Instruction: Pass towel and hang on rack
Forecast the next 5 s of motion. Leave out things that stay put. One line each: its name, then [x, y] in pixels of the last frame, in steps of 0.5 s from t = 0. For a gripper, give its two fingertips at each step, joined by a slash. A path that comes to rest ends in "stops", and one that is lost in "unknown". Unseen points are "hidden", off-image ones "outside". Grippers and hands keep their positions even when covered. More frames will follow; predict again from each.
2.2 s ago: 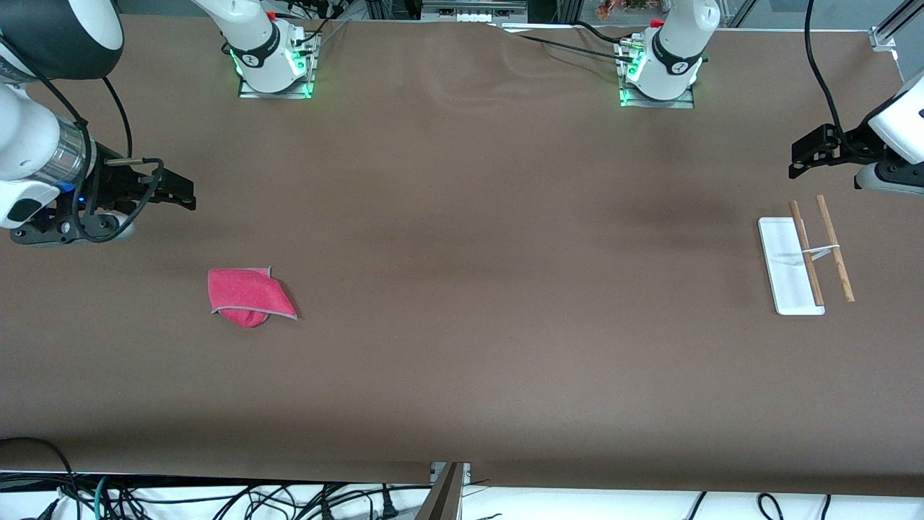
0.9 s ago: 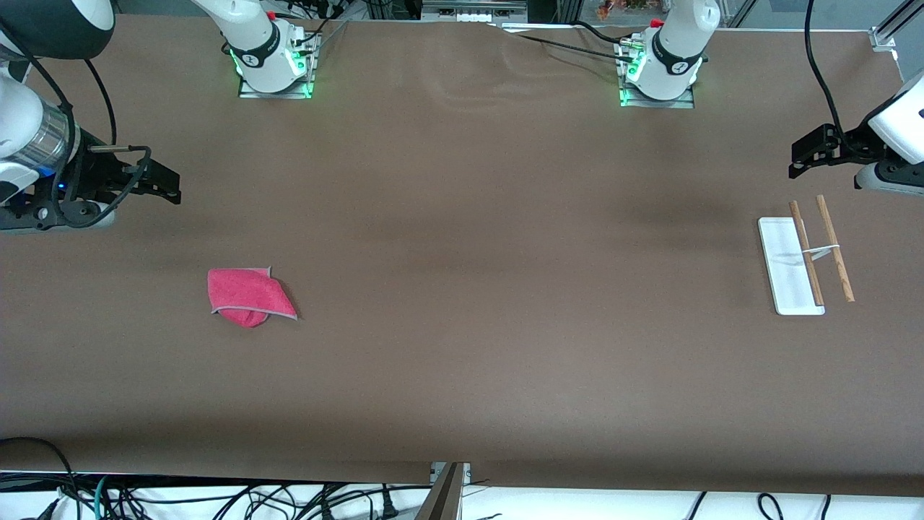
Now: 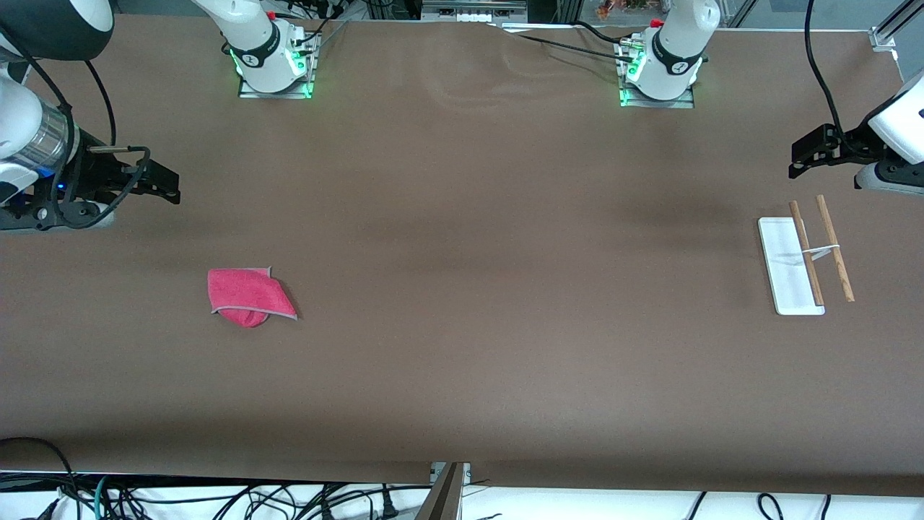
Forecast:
robot's right gripper: [118, 202]/[175, 199] [118, 202]/[176, 199] [118, 203]/[176, 199] [118, 203]/[176, 199] [119, 203]/[176, 199] [119, 203]/[176, 199] [119, 203]/[176, 199] [119, 203]/[176, 199] [135, 208]/[190, 203] [241, 265]/[288, 253] [272, 301]/[310, 284]

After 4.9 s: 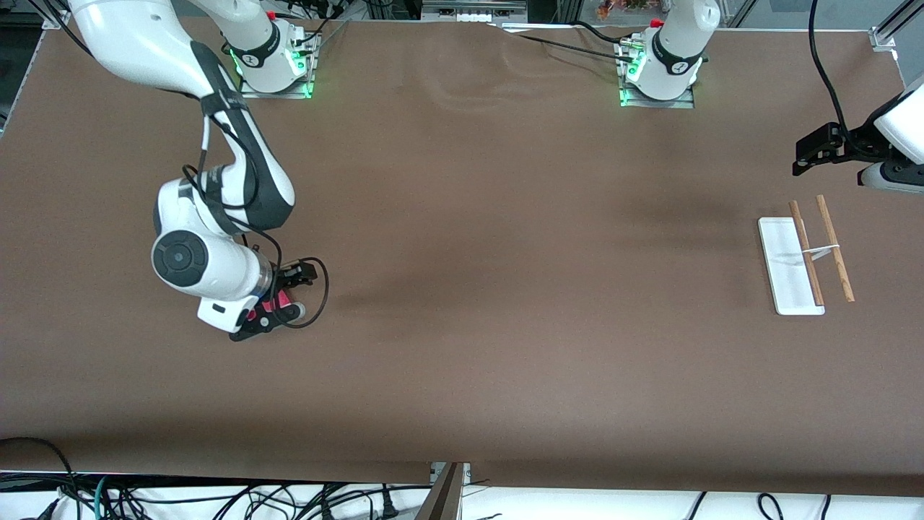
pink towel: [250, 296] [250, 296] [250, 296] [250, 296] [250, 296] [250, 296] [250, 296] [252, 297] [262, 298] [312, 285] [357, 238]
robot's left gripper: [796, 170]/[856, 178] [796, 170]/[856, 178] [796, 170]/[856, 178] [796, 170]/[856, 178] [796, 170]/[856, 178] [797, 170]/[857, 178] [801, 170]/[861, 178] [802, 170]/[862, 178] [802, 170]/[862, 178] [800, 167]/[859, 174] [750, 168]/[801, 180]
robot's right gripper: [266, 296]/[306, 280] [277, 315]/[312, 293] [273, 327]/[304, 302] [279, 327]/[307, 302] [285, 325]/[307, 305] [286, 322]/[301, 309] [289, 321]/[301, 310] [294, 317]/[294, 317] [284, 311]/[285, 311] [288, 274]/[289, 274] [337, 203]/[338, 202]

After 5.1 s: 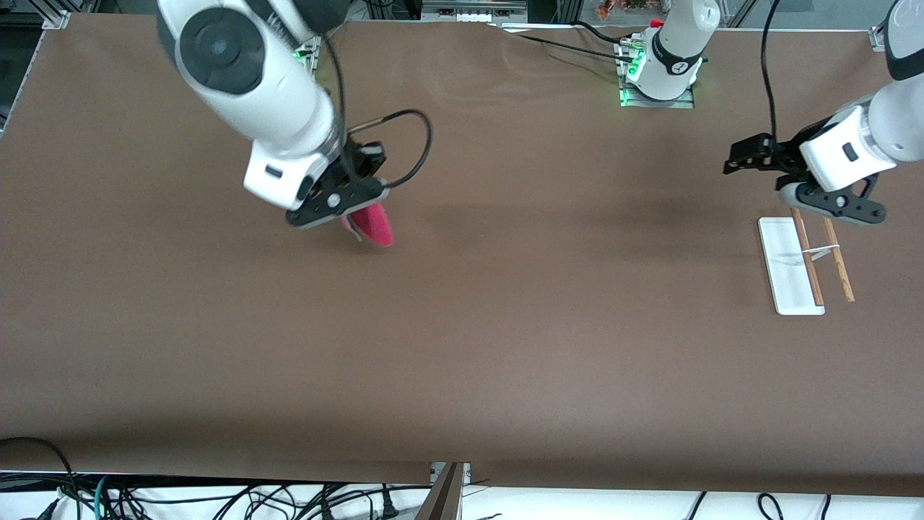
pink towel: [368, 221] [422, 185] [466, 173] [501, 178] [536, 182] [529, 178] [530, 176] [530, 176] [530, 176] [529, 172] [529, 181]
robot's left gripper: [725, 168]/[772, 183] [672, 172]/[700, 204] [609, 171]/[622, 214] [581, 190]/[580, 237] [572, 188]/[564, 235] [569, 187]/[559, 231] [556, 195]/[546, 238] [546, 185]/[535, 226] [549, 180]/[535, 218] [541, 190]/[538, 198] [539, 193]/[539, 194]
robot's right gripper: [358, 184]/[359, 184] [401, 145]/[402, 145] [461, 129]/[462, 129] [517, 126]/[518, 126] [539, 138]/[540, 138] stops

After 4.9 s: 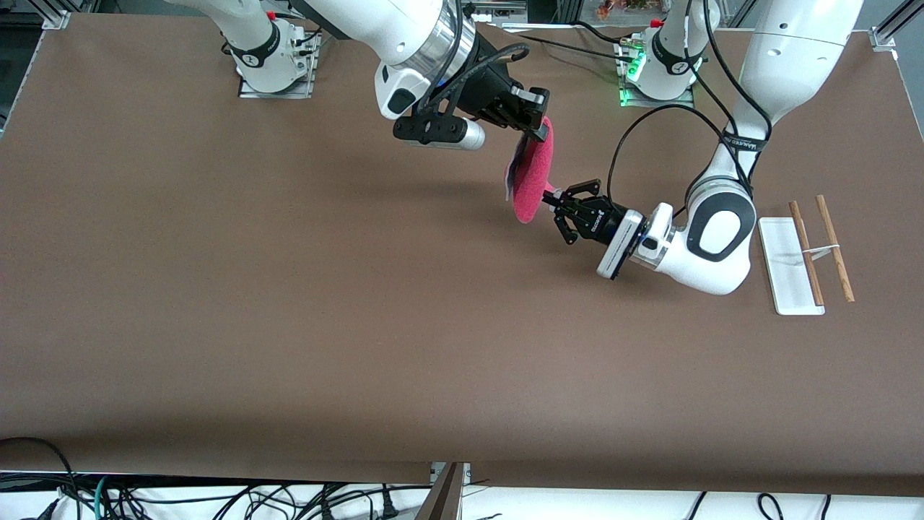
pink towel: [530, 172] [523, 233] [562, 232] [660, 234] [730, 236] [786, 233] [815, 239] [820, 241] [819, 240] [811, 240] [803, 241]
robot's left gripper: [539, 193]/[539, 194] [541, 195]/[541, 196] [592, 193]/[592, 194] [695, 196]/[695, 197] [787, 197]/[786, 198] [842, 196]/[842, 197] [891, 205]/[891, 206] [901, 217]/[902, 217] [896, 220]/[896, 221] [881, 223]/[883, 230] [901, 212]/[916, 244]
robot's right gripper: [543, 136]/[543, 136] [514, 150]/[546, 154] [472, 160]/[517, 168] [350, 180]/[398, 172] [195, 220]/[250, 217] [143, 209]/[199, 204] [118, 192]/[176, 187] [119, 192]/[176, 187] [119, 192]/[176, 187] [103, 184]/[162, 180] [99, 184]/[159, 181]

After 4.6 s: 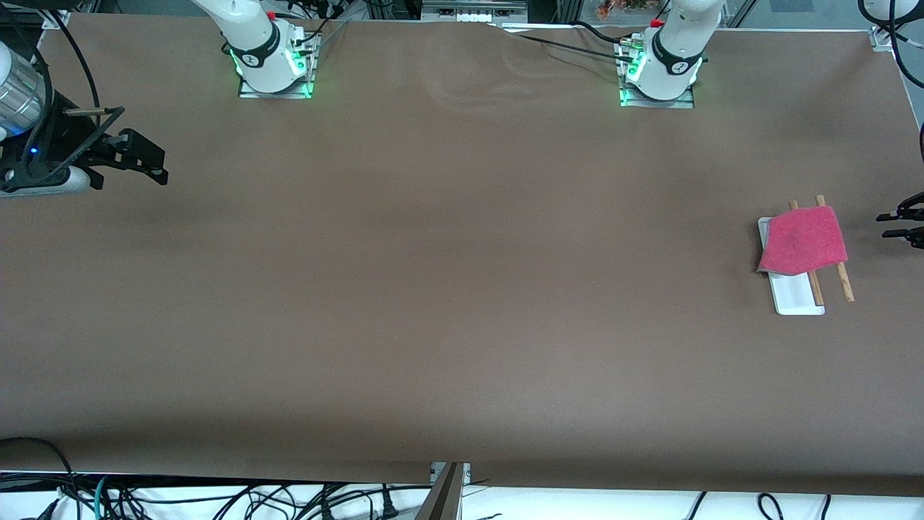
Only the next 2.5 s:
robot's left gripper: [881, 219]/[887, 233] [919, 209]/outside [908, 200]/outside [845, 204]/[878, 247] [820, 188]/[880, 208] [790, 184]/[848, 186]

